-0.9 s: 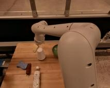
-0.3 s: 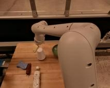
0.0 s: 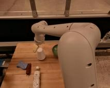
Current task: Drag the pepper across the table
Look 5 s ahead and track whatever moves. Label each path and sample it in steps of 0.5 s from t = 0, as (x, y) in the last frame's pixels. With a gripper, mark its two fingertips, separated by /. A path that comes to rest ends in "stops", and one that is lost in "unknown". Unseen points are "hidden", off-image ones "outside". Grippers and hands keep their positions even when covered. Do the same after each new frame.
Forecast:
robot's right gripper: (35, 52)/(42, 44) (35, 52)/(42, 44) (35, 52)/(42, 44) (35, 52)/(42, 44) (32, 56)/(39, 47) (27, 58)/(34, 48) (21, 63)/(28, 52) (19, 66)/(25, 55) (22, 67)/(29, 57) (24, 70)/(32, 61) (24, 72)/(32, 63)

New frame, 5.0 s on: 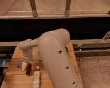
dark red pepper: (29, 69) (29, 69) (29, 69) (29, 70) (29, 70) (29, 71) (29, 71) (31, 69) (35, 68) (41, 67) (47, 69)
blue sponge: (22, 65) (22, 65) (22, 65) (21, 65) (20, 65) stops
robot's right gripper: (24, 72)/(32, 63) (23, 72)/(31, 64) (23, 73)/(31, 64) (23, 73)/(31, 65) (22, 75)/(31, 67) (25, 72)/(28, 70) (27, 71)/(27, 71) (29, 69)/(29, 69) (33, 66)/(34, 66) (39, 65)/(40, 65) (46, 67)/(46, 66)

